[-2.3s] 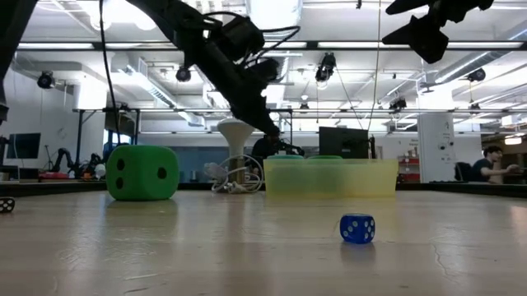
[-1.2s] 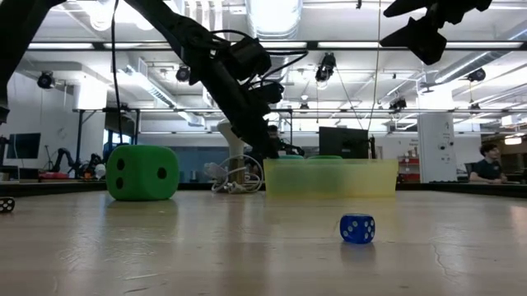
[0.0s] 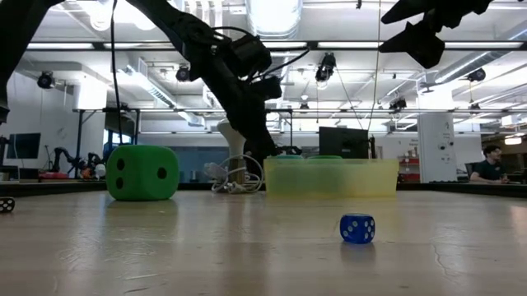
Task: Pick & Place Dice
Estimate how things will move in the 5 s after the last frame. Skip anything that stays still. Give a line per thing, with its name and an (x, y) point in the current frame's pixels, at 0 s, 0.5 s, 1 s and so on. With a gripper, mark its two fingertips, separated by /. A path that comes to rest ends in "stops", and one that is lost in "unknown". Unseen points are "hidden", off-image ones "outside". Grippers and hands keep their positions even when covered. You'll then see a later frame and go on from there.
large green foam die: (142, 173) (142, 173) (142, 173) (142, 173) (142, 173) (142, 173) (142, 173) (142, 173) (145, 173) (156, 173) (165, 173)
robot's left gripper: (274, 154)/(274, 153) (272, 150)/(273, 151) (273, 151)/(273, 151) (275, 149)/(274, 146) (272, 161)/(269, 159) (272, 140)/(270, 137) (204, 117)/(197, 113) (163, 120)/(151, 126) (144, 139)/(124, 152) (154, 152)/(140, 166) (159, 156)/(155, 160)
robot's right gripper: (383, 25)/(380, 50) (383, 24)/(380, 50) (383, 25)/(380, 51) (348, 47)/(350, 66) (349, 37)/(350, 58) (351, 40)/(351, 61) (355, 52)/(355, 70) (356, 53)/(356, 72) (357, 50)/(356, 70) (356, 49)/(357, 70) (354, 45)/(354, 67)

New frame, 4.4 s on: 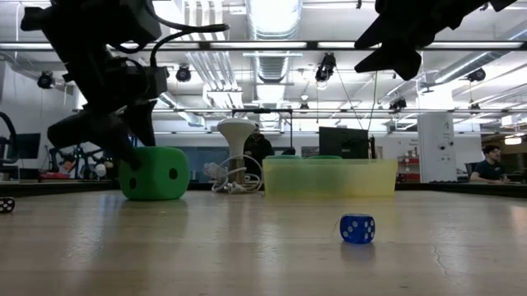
large green foam die: (154, 173) (163, 173) (185, 173) (209, 173) (231, 173) (245, 173) stops
robot's left gripper: (152, 152)/(137, 168) (154, 157)/(151, 160) (182, 147)/(181, 147) (217, 150)/(217, 150) (242, 141)/(242, 141) (243, 138)/(240, 140) (243, 115)/(232, 119) (193, 54)/(189, 42) (162, 57)/(163, 38) (161, 62)/(162, 45) (160, 64)/(161, 48)
robot's right gripper: (356, 50)/(357, 70) (355, 48)/(356, 69) (351, 45)/(351, 66) (330, 66)/(327, 83) (314, 65)/(311, 80) (319, 59)/(315, 74) (320, 57)/(316, 72) (322, 51)/(310, 59) (297, 103)/(277, 93) (275, 126)/(253, 113) (278, 132)/(253, 120)

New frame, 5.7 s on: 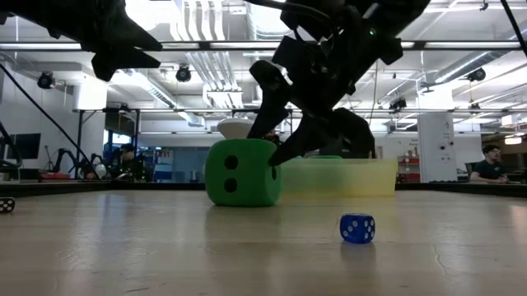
large green foam die: (243, 173) (244, 173) (245, 173) (245, 171) (245, 169) (249, 168) (254, 138) (283, 131) (309, 129) (325, 147) (332, 158)
robot's left gripper: (160, 63)/(161, 48) (161, 62)/(162, 46) (161, 62)/(162, 46) (160, 63)/(161, 48) (164, 44)/(164, 26) (171, 44)/(171, 25) (173, 31)/(172, 10) (172, 34)/(171, 14) (172, 36)/(170, 16) stops
robot's right gripper: (273, 171)/(253, 152) (268, 171)/(262, 165) (263, 165)/(261, 163) (253, 152)/(252, 150) (253, 144)/(253, 144) (259, 142)/(259, 141) (264, 105)/(264, 105) (280, 83)/(280, 83) (313, 106)/(313, 106) (327, 125)/(327, 125) (327, 147)/(327, 146)

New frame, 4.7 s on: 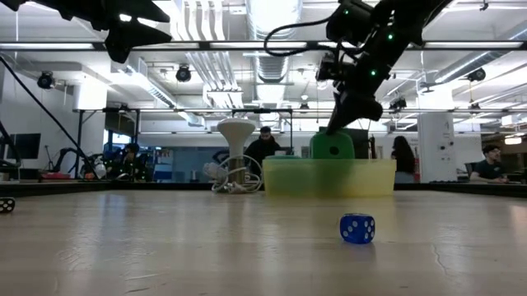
large green foam die: (332, 154) (332, 161) (333, 169) (333, 170) (333, 170) (333, 170) (333, 170) (335, 171) stops
robot's left gripper: (171, 38)/(170, 19) (169, 23)/outside (170, 24)/(165, 2) (169, 26)/(164, 5) (169, 27)/(164, 6) (166, 35)/(160, 15) (164, 39)/(158, 19) (163, 40)/(158, 20) (147, 58)/(143, 38) (90, 117)/(72, 105) (48, 147)/outside
robot's right gripper: (329, 133)/(329, 133) (326, 148)/(326, 148) (327, 148)/(327, 148) (327, 149)/(327, 148) (330, 153)/(329, 149) (328, 129)/(329, 125) (336, 142)/(337, 139) (341, 144)/(341, 144) (335, 92)/(335, 92) (332, 78)/(332, 78) (335, 83)/(335, 83)

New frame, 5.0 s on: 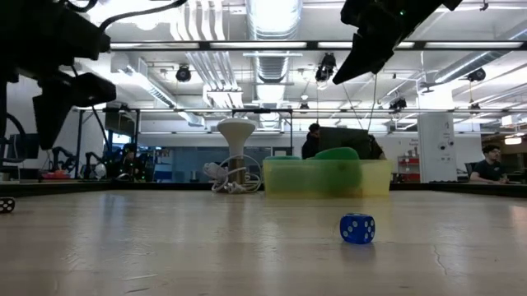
small black die: (6, 205) (6, 205) (6, 205) (18, 198) (39, 187) (60, 176) hidden hidden hidden hidden hidden
robot's left gripper: (48, 147)/outside (36, 182)/outside (34, 201)/outside (18, 210)/outside (8, 213)/outside (46, 198)/(32, 200) (180, 54)/(177, 51) outside outside outside outside
robot's right gripper: (335, 83)/(335, 83) (335, 82)/(335, 82) (338, 82)/(338, 83) (338, 80)/(338, 80) (339, 81)/(339, 81) (338, 77)/(338, 77) (326, 55)/(326, 56) outside outside outside outside

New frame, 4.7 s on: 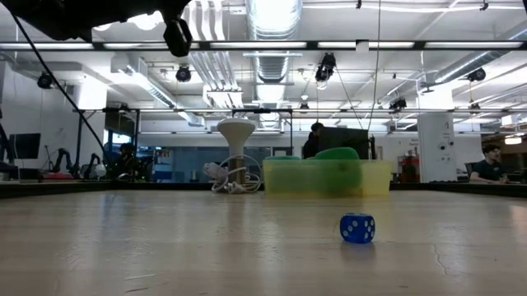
robot's left gripper: outside outside outside outside outside outside outside outside (157, 43)/(157, 43) (130, 32)/(130, 31) outside
robot's right gripper: outside outside outside outside outside outside outside outside (267, 5)/(267, 5) (271, 11)/(271, 12) (275, 17)/(275, 18)

